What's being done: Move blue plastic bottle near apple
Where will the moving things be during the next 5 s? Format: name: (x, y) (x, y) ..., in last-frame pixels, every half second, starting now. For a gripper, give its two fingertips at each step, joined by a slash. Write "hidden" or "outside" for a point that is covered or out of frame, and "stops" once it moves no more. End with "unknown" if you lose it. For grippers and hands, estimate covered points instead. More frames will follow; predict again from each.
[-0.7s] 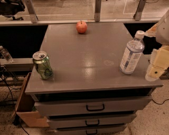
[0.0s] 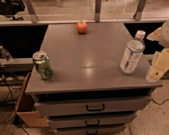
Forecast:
clear plastic bottle with blue label: (133, 53) (133, 53) (133, 53) (133, 54) (133, 54) (133, 53) (132, 52) (137, 48) (137, 48) (128, 42) (116, 33)
robot gripper: (149, 79)/(147, 37) (146, 78)/(147, 39) (143, 76)/(148, 41) (138, 74)/(146, 42) (129, 70)/(139, 44) (123, 65)/(132, 45) (120, 57)/(126, 47) (126, 53)/(132, 43) (126, 52)/(131, 43) (118, 45)/(123, 37) (106, 36)/(111, 29)

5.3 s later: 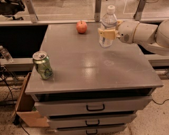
clear plastic bottle with blue label: (108, 27) (102, 21) (97, 16) (94, 14) (92, 15) (92, 16) (92, 17) (91, 19) (91, 20) stops
robot gripper: (98, 31)/(103, 23) (92, 24)/(98, 18) (88, 18)/(93, 13) (86, 17)/(90, 12) (84, 17)/(89, 12) (84, 17)/(89, 12) (84, 18)/(89, 13) (83, 20)/(89, 13) (81, 22)/(88, 13) (85, 21)/(94, 12) (89, 20)/(99, 10)

